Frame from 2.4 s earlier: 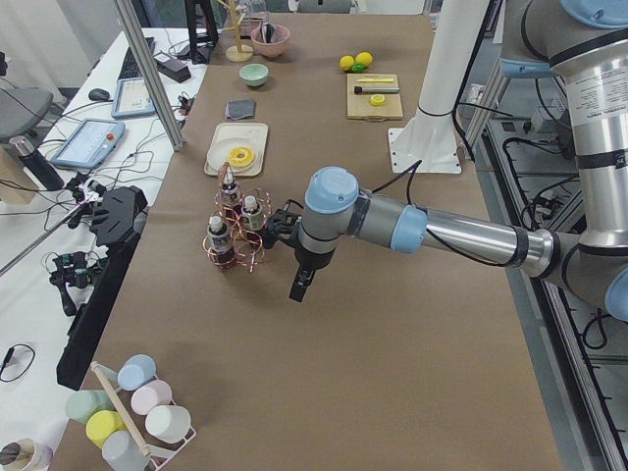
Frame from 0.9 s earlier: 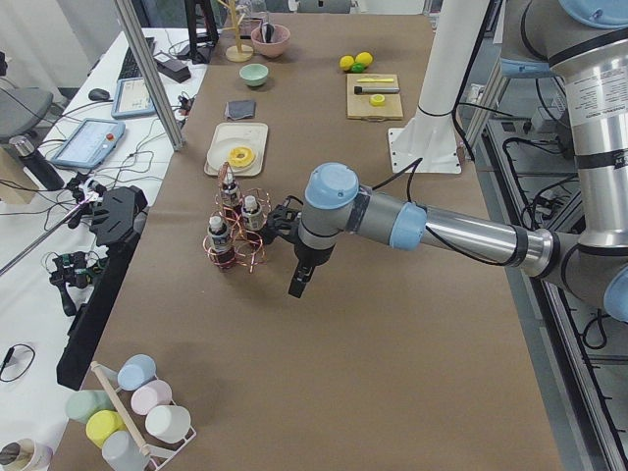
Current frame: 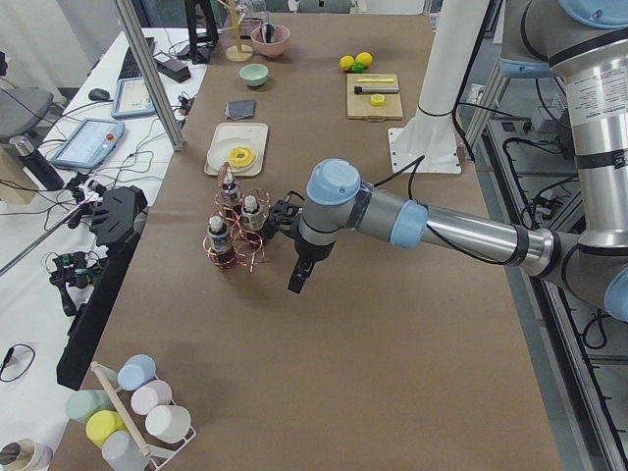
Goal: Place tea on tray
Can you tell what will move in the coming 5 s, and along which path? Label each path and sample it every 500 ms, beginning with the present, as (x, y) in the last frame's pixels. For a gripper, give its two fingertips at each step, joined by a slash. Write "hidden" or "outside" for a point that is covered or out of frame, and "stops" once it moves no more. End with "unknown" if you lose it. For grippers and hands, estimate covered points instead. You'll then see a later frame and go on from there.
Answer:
tea bottle with white cap: (254, 223) (254, 223) (254, 223) (254, 223) (254, 223) (254, 223) (254, 223) (253, 221) (251, 217) (252, 210) (272, 185)
robot's left gripper: (296, 289)/(310, 259) (295, 255)/(308, 227) (277, 219)/(285, 195) (259, 206)/(266, 185) (254, 214)/(261, 195) (254, 213)/(259, 199) (252, 212)/(257, 197) (248, 211)/(254, 199) (247, 209)/(250, 201) (242, 194)/(245, 186) (248, 170)/(250, 163)

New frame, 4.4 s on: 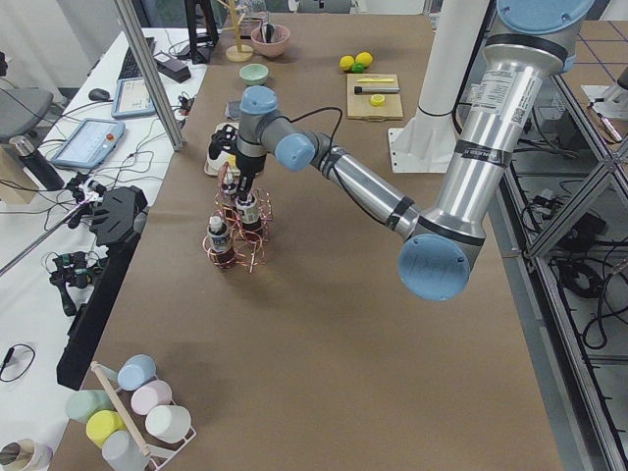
tea bottle with white cap: (249, 214) (269, 189) (289, 163) (310, 143) (330, 133) (338, 131) stops
robot's left gripper: (243, 198)/(246, 191) (246, 173)/(249, 165) (274, 146)/(275, 139) (311, 122)/(310, 115) (333, 113)/(332, 107) (337, 115)/(337, 109) (340, 117)/(339, 111) (341, 118)/(340, 112) (337, 116)/(336, 104) (306, 129)/(307, 113) (282, 166)/(287, 147)
robot's right gripper: (321, 6)/outside (321, 6)/outside (320, 6)/outside (313, 8)/(307, 1) (310, 10)/(303, 4) (311, 11)/(305, 5) (312, 11)/(306, 5) (311, 11)/(305, 5) (305, 15)/(301, 11) (303, 27)/(301, 22) (311, 56)/(311, 50)

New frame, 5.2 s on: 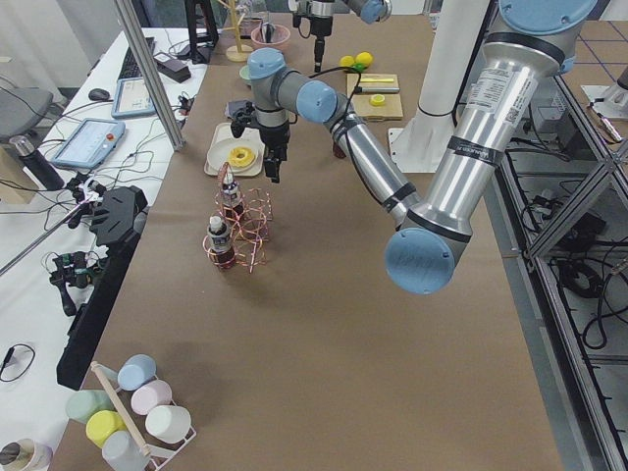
tea bottle with white cap: (341, 133) (341, 133) (341, 133) (340, 131) (339, 129) (338, 127) hidden hidden (246, 110) (242, 112) (237, 114)
robot's left gripper: (276, 181)/(284, 161) (273, 186)/(282, 165) (276, 184)/(284, 161) (278, 185)/(286, 162) (282, 186)/(290, 163) (284, 187)/(291, 164) (291, 199)/(297, 175) (298, 218)/(303, 192) (303, 219)/(307, 192) stops
robot's right gripper: (317, 70)/(318, 63) (329, 98)/(330, 88) (336, 113)/(336, 101) (341, 117)/(341, 106) (343, 115)/(343, 108) (341, 106)/(340, 101) (298, 87)/(298, 82) (252, 91)/(253, 86) (242, 89)/(243, 84) (238, 93)/(238, 88) (236, 96)/(236, 90)

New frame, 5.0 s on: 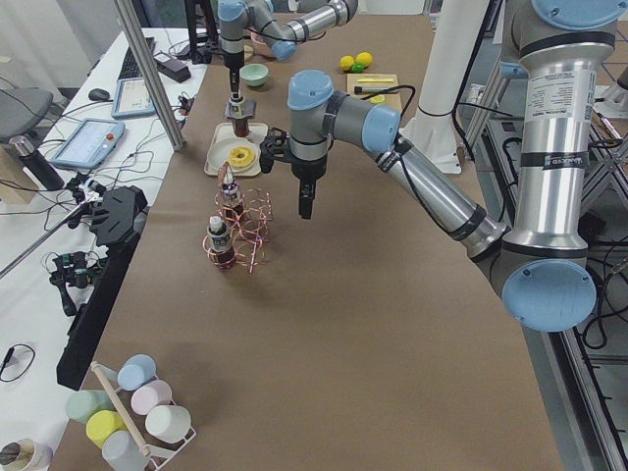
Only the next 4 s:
robot's left gripper: (306, 217)/(310, 190) (305, 219)/(309, 192) (304, 243)/(311, 215) (295, 280)/(306, 250) (277, 275)/(287, 245) (273, 267)/(283, 237) (275, 279)/(283, 249) (276, 295)/(284, 263) (283, 303)/(291, 269)
robot's right gripper: (236, 96)/(236, 90) (240, 82)/(241, 70) (263, 42)/(261, 31) (289, 7)/outside outside outside stops

